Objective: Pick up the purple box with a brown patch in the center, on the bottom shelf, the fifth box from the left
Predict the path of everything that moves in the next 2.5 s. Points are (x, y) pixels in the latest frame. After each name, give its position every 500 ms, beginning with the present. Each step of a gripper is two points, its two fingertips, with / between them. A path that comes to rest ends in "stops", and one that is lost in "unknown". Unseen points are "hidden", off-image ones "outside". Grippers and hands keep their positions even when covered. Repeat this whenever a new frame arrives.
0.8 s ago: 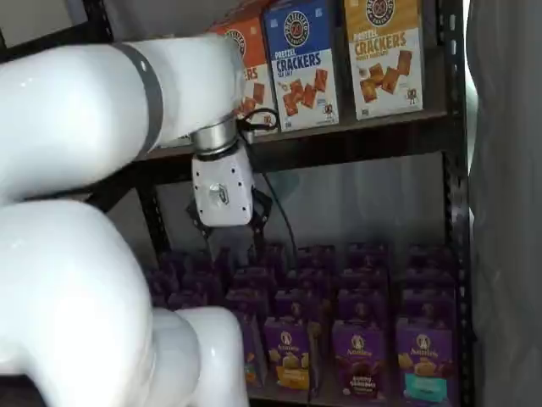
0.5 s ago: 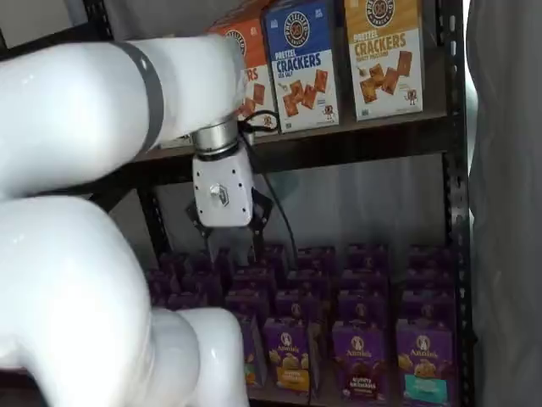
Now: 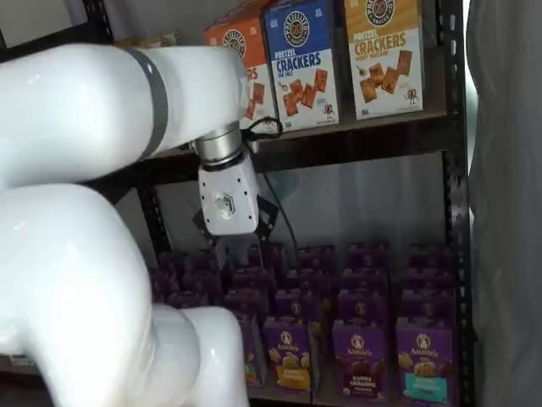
gripper: (225, 261)/(266, 259) (232, 280)/(272, 279) (246, 302)/(285, 302) (264, 322)/(302, 323) (284, 339)/(320, 339) (297, 350)/(332, 349)

